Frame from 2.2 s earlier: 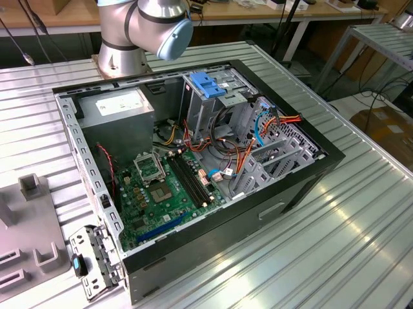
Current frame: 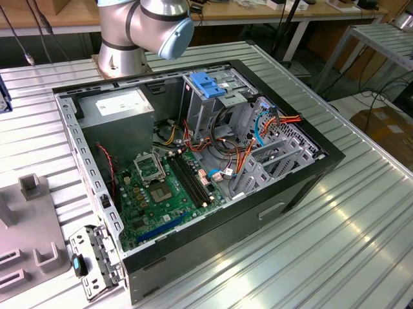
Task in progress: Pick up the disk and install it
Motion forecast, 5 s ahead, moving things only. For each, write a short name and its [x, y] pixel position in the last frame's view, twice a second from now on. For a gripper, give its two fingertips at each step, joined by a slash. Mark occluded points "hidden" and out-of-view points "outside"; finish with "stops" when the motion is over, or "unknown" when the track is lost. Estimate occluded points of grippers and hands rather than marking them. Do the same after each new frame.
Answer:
hard disk in blue caddy: [3, 97] [5, 91] [7, 85] [9, 77] [11, 70] [12, 66] [14, 63] [16, 60] [18, 57] [20, 56] [23, 54]

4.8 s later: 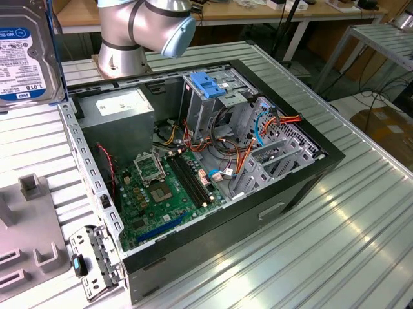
hard disk in blue caddy: [21, 55] [25, 53] [29, 52] [33, 52] [37, 52] [42, 51] [47, 50] [55, 49] [63, 48] [69, 48] [74, 49]
gripper: outside outside outside outside outside [2, 23]/[6, 36] [11, 23]/[14, 35] [22, 22]/[26, 34] [31, 22]/[36, 34] [38, 22]/[43, 33] [44, 22]/[49, 34]

